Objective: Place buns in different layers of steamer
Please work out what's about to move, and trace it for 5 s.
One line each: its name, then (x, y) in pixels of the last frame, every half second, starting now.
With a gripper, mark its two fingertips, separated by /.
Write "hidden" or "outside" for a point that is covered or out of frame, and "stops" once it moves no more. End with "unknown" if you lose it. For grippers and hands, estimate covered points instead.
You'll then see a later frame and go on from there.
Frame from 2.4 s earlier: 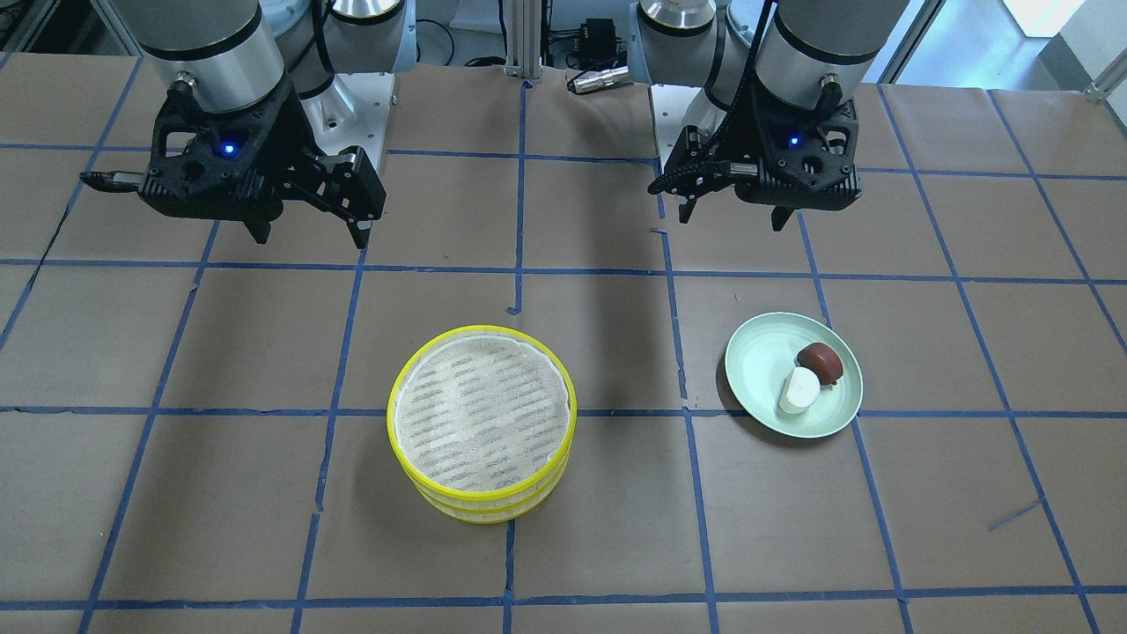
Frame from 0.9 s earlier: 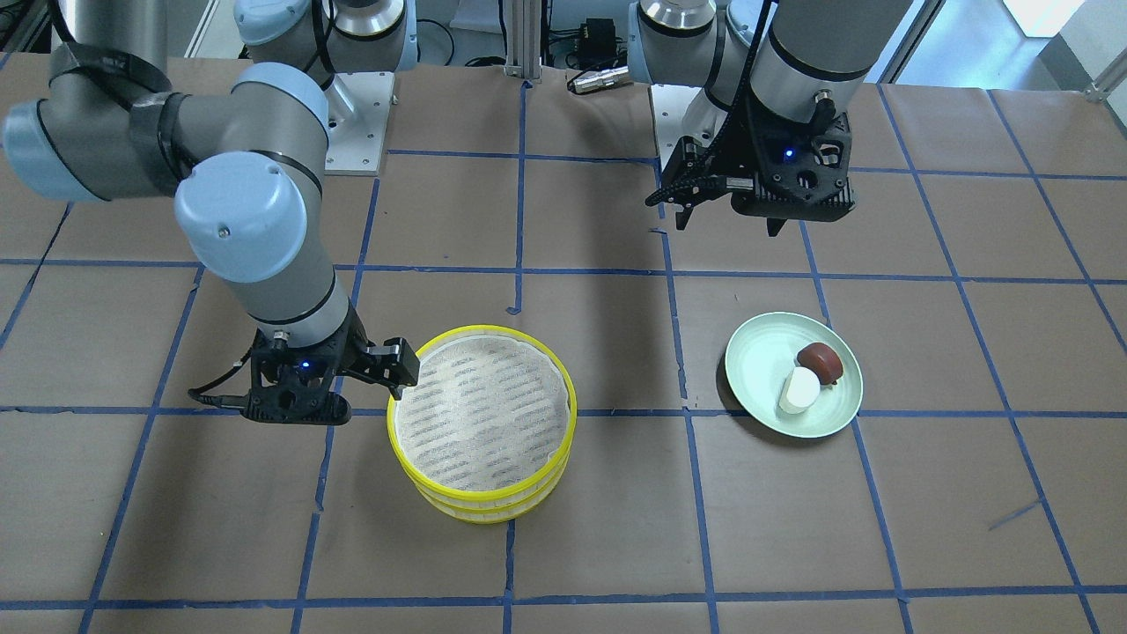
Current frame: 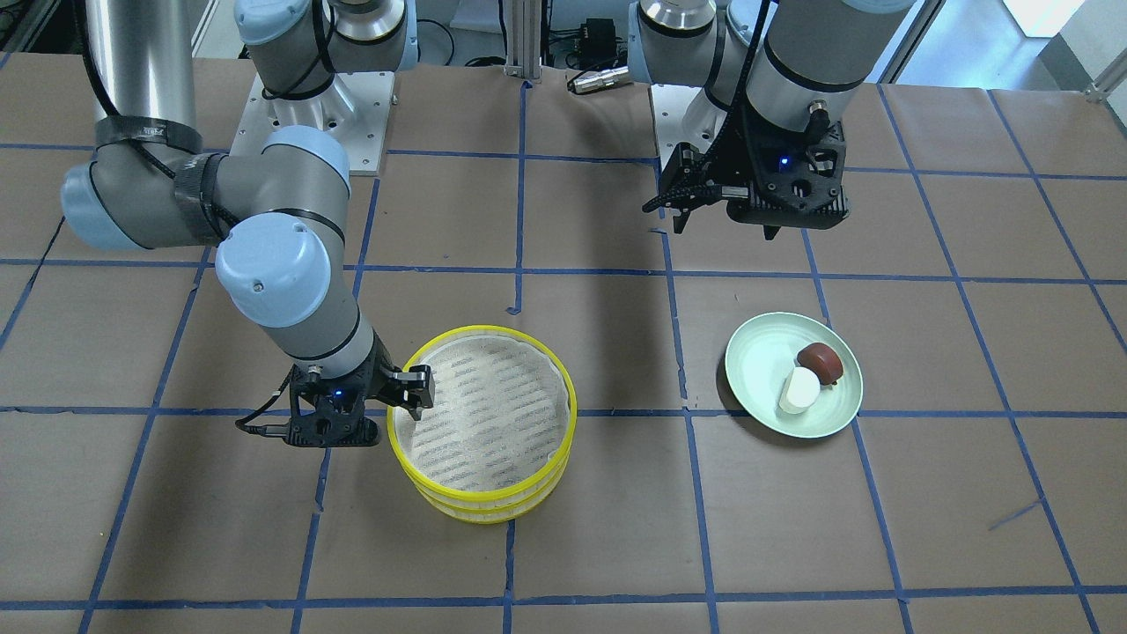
yellow-rimmed steamer layer with cloth liner: (481, 417) (464, 407) (447, 397) (419, 366) (367, 287) (335, 236) (331, 229) (335, 229) (328, 230) (322, 232) (311, 234)
white bun: (799, 391) (799, 391) (799, 391) (799, 391) (799, 391) (799, 391) hidden hidden hidden hidden (603, 401)
robot's left gripper: (762, 234)/(680, 228) (763, 233)/(681, 228) (767, 234)/(684, 228) (836, 293)/(756, 290) (851, 377)/(782, 368) (832, 402)/(770, 382) (816, 396)/(759, 374) (812, 392)/(772, 378) (799, 391)/(793, 390) (736, 387)/(730, 386) (582, 386)/(577, 386)
robot's right gripper: (411, 411)/(358, 412) (390, 413)/(382, 413) (369, 411)/(363, 411) (321, 366)/(314, 366) (249, 267)/(241, 268) (225, 225)/(217, 225) (228, 222)/(220, 222) (231, 222)/(223, 222) (228, 222)/(220, 222) (221, 222)/(212, 222) (206, 223)/(197, 223)

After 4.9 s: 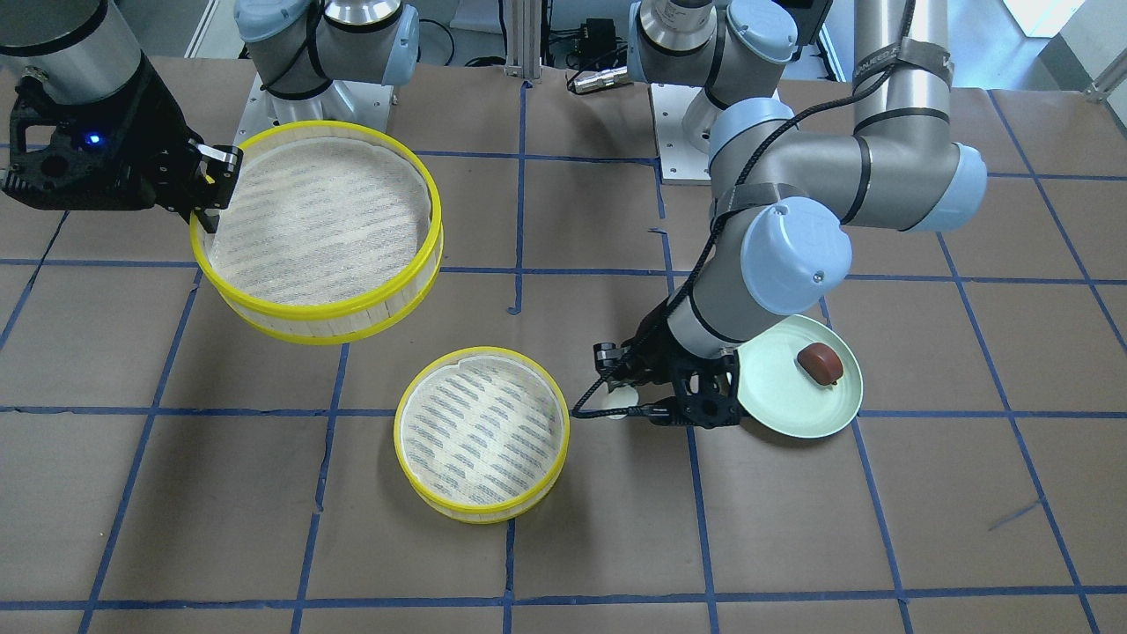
yellow-rimmed steamer layer with cloth liner: (317, 232) (296, 237) (282, 240) (280, 241) (277, 241) (327, 283) (380, 327) (422, 365) (429, 380) (431, 387) (433, 393)
white bun: (620, 398) (558, 409) (518, 418) (515, 423) (513, 428) (512, 428) (512, 428) (512, 428) (512, 428) hidden hidden
robot's left gripper: (620, 385)/(615, 385) (514, 402)/(509, 402) (517, 414)/(483, 415) (516, 411)/(472, 412) (519, 408)/(470, 408) (595, 411)/(527, 410) (775, 391)/(711, 390) (852, 376)/(794, 371) (849, 372)/(794, 366) (838, 366)/(787, 360) (818, 367)/(799, 365)
robot's right gripper: (212, 223)/(203, 223) (192, 225)/(183, 224) (173, 224)/(165, 224) (172, 224)/(164, 223) (171, 224)/(163, 223) (192, 227)/(183, 226) (269, 300)/(261, 299) (329, 352)/(322, 351) (337, 368)/(331, 368) (341, 374)/(335, 373) (342, 376)/(336, 376)

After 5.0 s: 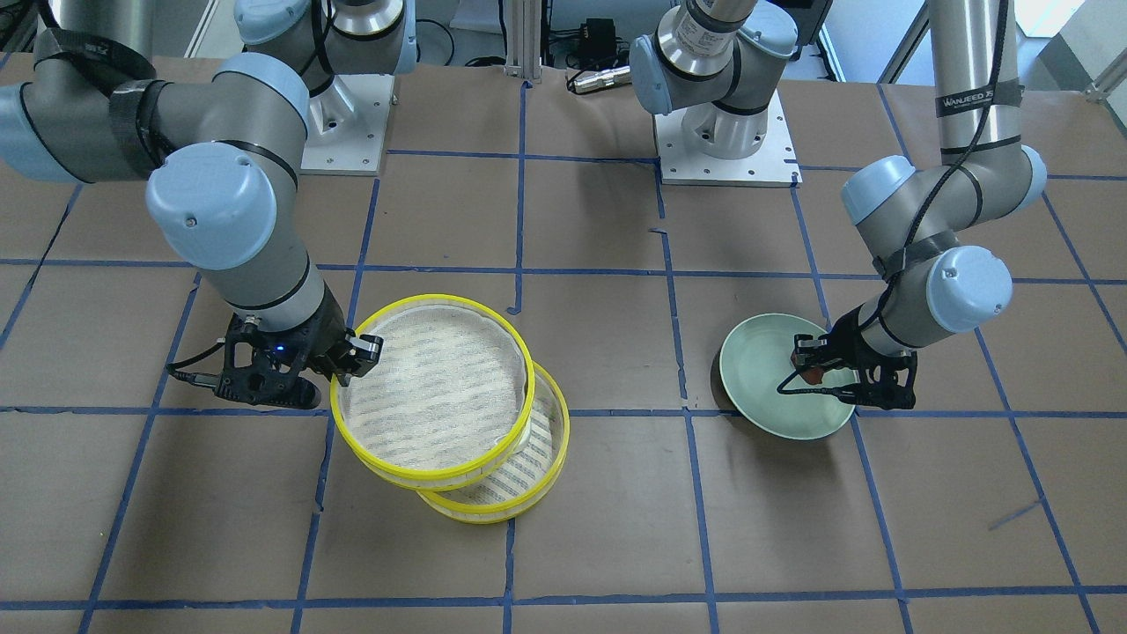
yellow-rimmed steamer layer with cloth liner: (433, 393) (449, 403) (466, 414) (477, 420) stops
brown bun: (812, 370) (797, 377) (782, 384) (771, 390) (771, 391) (769, 392) (767, 392) (695, 383) (571, 369) (531, 378) (502, 388)
robot's left gripper: (818, 367)/(799, 365) (823, 380)/(816, 380) (794, 389)/(788, 389) (772, 390)/(765, 390) (774, 391)/(768, 392) (774, 392)/(767, 392) (776, 393)/(770, 393) (726, 391)/(720, 391) (546, 362)/(538, 362) (487, 384)/(479, 384) (513, 386)/(453, 387)
robot's right gripper: (342, 376)/(336, 376) (346, 379)/(340, 379) (381, 392)/(374, 391) (388, 402)/(382, 401) (392, 398)/(386, 397) (395, 397)/(388, 395) (394, 400)/(371, 397) (289, 341)/(216, 332) (260, 253)/(171, 244) stops

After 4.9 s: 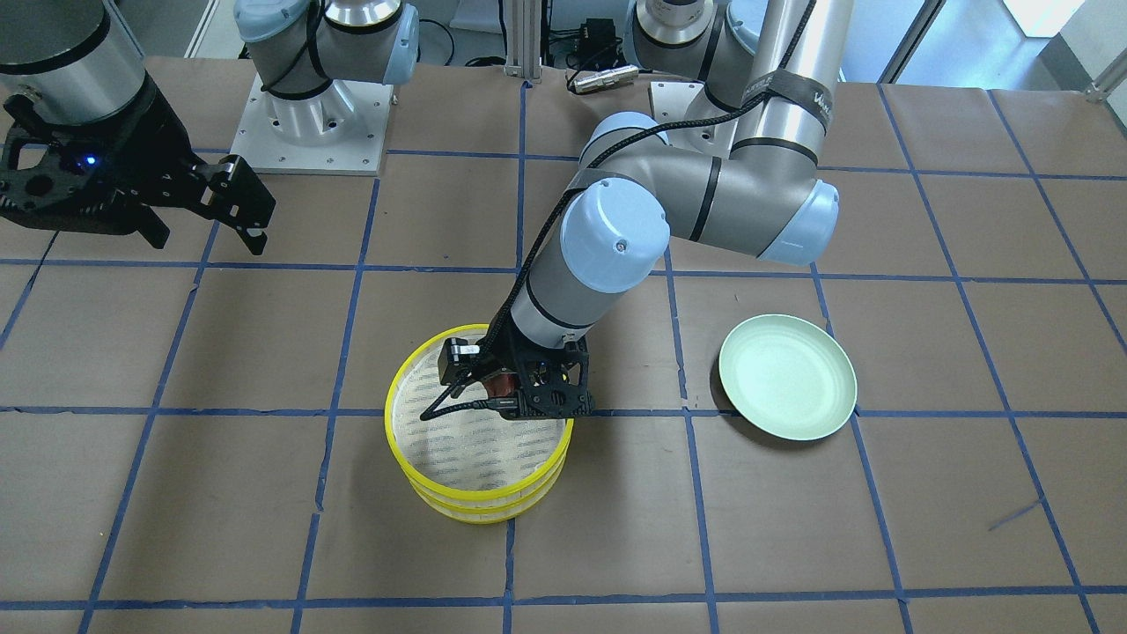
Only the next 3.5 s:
brown bun: (502, 384) (502, 398) (502, 413) (500, 420) stops
robot's left gripper: (505, 389)/(459, 390) (529, 381)/(458, 382) (536, 380)/(464, 382) (666, 347)/(593, 354) (794, 260)/(716, 260) (811, 261)/(728, 260) (784, 265)/(702, 258) (782, 262)/(698, 253)

